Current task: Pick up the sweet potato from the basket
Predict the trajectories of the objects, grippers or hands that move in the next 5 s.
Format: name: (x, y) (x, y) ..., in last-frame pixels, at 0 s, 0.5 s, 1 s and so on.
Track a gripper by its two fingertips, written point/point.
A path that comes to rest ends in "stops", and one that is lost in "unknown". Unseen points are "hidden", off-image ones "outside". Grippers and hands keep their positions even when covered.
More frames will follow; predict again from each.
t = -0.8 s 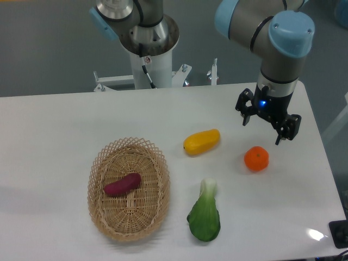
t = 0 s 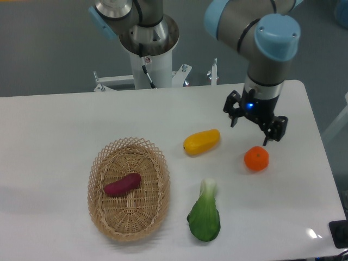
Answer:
purple sweet potato: (123, 184) (123, 184) (123, 184) (123, 184) (123, 185) (123, 185) (123, 186) (125, 189) (164, 196) (213, 177) (246, 160)
gripper: (264, 143)/(234, 126) (221, 152)/(193, 136) (169, 174)/(142, 158) (144, 190)/(123, 171) (139, 191)/(120, 170) (138, 192)/(120, 173) (132, 187)/(126, 181) (132, 189)/(127, 184) (175, 195)/(167, 191) (227, 175)/(219, 170) (260, 156)/(252, 152)

